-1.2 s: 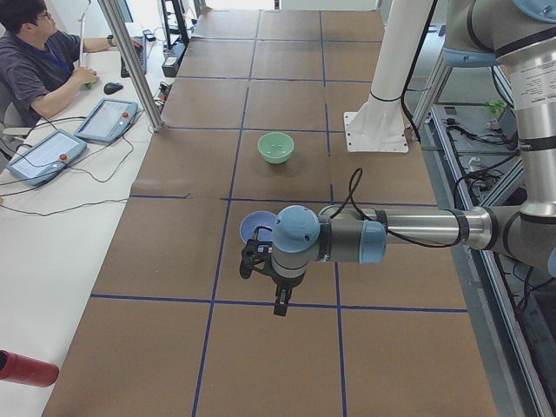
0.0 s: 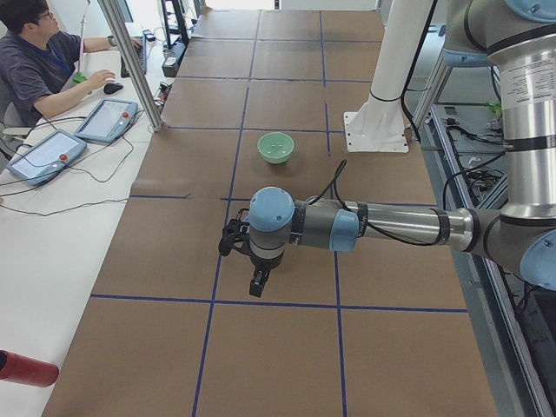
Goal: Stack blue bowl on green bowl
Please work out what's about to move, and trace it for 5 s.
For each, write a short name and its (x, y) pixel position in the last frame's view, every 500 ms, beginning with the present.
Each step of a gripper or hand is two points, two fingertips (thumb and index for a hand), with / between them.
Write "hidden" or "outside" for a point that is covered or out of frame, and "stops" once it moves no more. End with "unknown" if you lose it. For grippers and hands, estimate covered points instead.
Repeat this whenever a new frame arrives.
blue bowl: hidden hidden hidden (261, 233) (261, 212) (260, 174) (270, 142) (275, 135) (275, 141) stops
robot gripper: (255, 296)/(259, 290) (259, 282)/(262, 275) (263, 267)/(264, 259) (266, 256)/(266, 249) (267, 232)/(267, 228) (267, 191)/(268, 187) (279, 154)/(279, 151) (286, 144)/(284, 141) (286, 150)/(284, 146) stops
human hand on the left: (109, 75)/(116, 76) (111, 77)/(119, 79) (113, 79)/(122, 82) stops

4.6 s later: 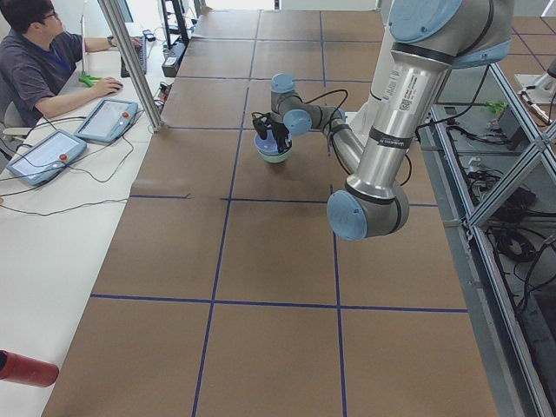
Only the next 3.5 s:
robot gripper: (284, 153)/(281, 149) (286, 153)/(282, 148) (288, 154)/(282, 147) (275, 205)/(273, 199) (262, 258)/(264, 253) (255, 296)/(259, 290) (259, 304)/(264, 299) (263, 312)/(268, 307)
human hand on the left: (115, 80)/(123, 84) (115, 80)/(123, 84) (115, 80)/(123, 84) (111, 79)/(120, 82) (108, 78)/(116, 80) (104, 77)/(112, 78) (97, 74)/(106, 78) (91, 72)/(100, 78)

